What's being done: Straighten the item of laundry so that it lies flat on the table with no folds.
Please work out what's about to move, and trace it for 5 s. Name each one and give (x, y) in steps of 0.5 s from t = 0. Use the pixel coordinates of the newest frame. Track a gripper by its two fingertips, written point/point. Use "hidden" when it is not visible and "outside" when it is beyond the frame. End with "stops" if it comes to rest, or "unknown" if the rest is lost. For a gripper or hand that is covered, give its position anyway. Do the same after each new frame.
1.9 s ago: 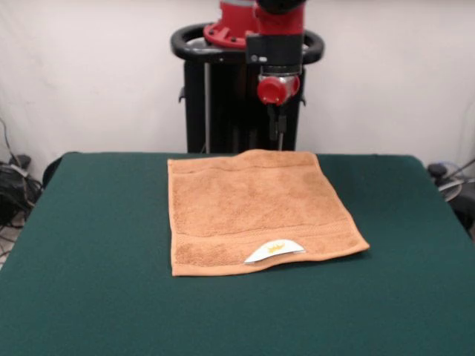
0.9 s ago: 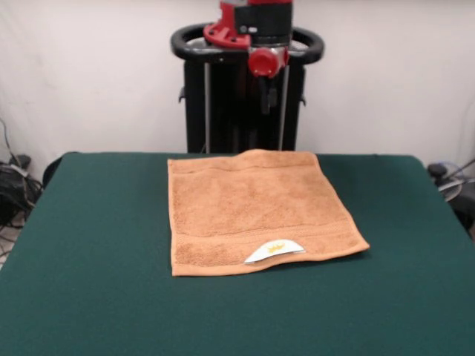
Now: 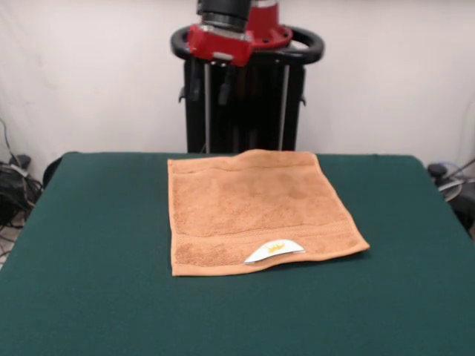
gripper: (219, 101)/(200, 98) (201, 124)/(179, 119) (184, 138)/(162, 132) (193, 137)/(168, 132) (270, 165)/(243, 166) (329, 182)/(301, 185) (319, 177)/(290, 176) (288, 173)/(258, 171) (267, 180)/(240, 177) (259, 196)/(234, 193) (265, 203)/(242, 201)

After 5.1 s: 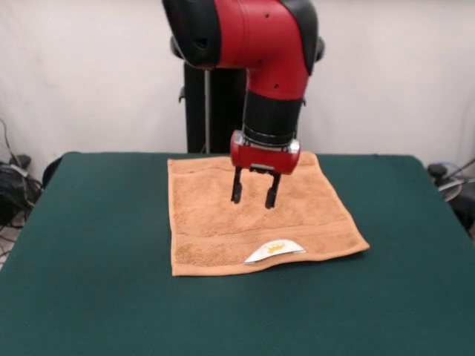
gripper: (268, 204)/(244, 201) (263, 203)/(239, 199) (263, 213)/(241, 209) (273, 227)/(251, 224) (272, 227)/(251, 224) (272, 227)/(250, 223) stops

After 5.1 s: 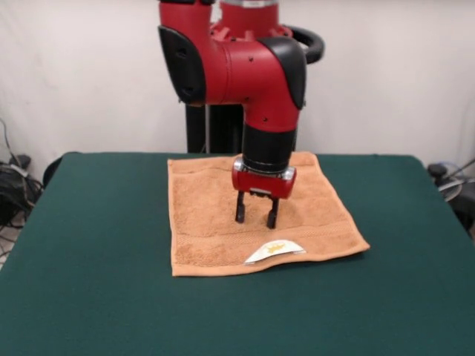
gripper: (269, 225)/(248, 221) (269, 226)/(248, 222) (269, 226)/(247, 222) (268, 227)/(247, 222) (260, 231)/(238, 226) (253, 232)/(231, 226) (259, 234)/(235, 229) (235, 229)/(210, 223) (221, 238)/(194, 234) (248, 256)/(223, 254) (282, 242)/(259, 243)

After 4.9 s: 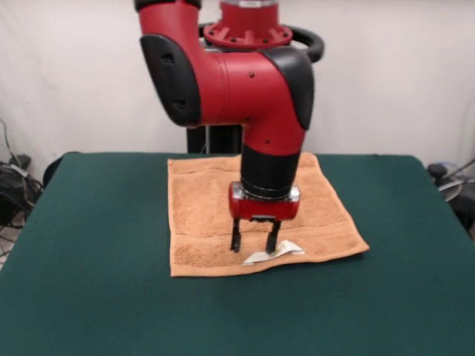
gripper: (268, 250)/(245, 250) (304, 227)/(281, 228) (305, 225)/(283, 226) (293, 228)/(271, 228) (286, 237)/(264, 237) (285, 237)/(263, 236) stops

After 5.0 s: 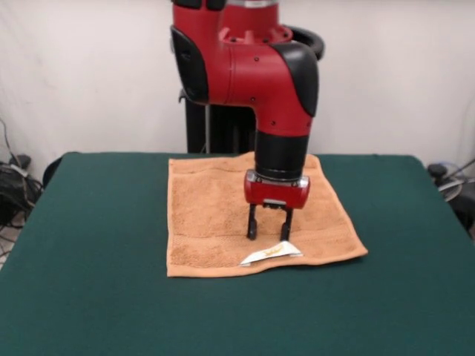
gripper: (283, 240)/(260, 237) (282, 240)/(259, 238) (282, 241)/(259, 238) (281, 241)/(259, 239) (282, 240)/(259, 239) (281, 247)/(257, 246) (276, 256)/(249, 254) (271, 268)/(243, 266) (264, 263)/(238, 261) (259, 241)/(235, 237) (255, 249)/(232, 247)

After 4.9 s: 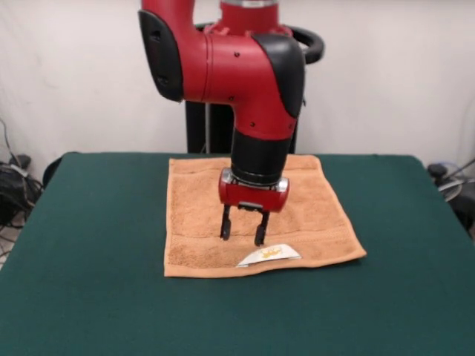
orange towel: (254, 215) (254, 216) (256, 215) (268, 215) (268, 219) stops
gripper: (258, 241)/(235, 237) (254, 253)/(235, 255) (276, 251)/(277, 259) (329, 236)/(333, 240) (283, 238)/(281, 243) (236, 238)/(232, 244) (248, 241)/(244, 247) (248, 241)/(244, 247) (225, 256)/(213, 261) (222, 260)/(204, 265) (231, 239)/(208, 242)

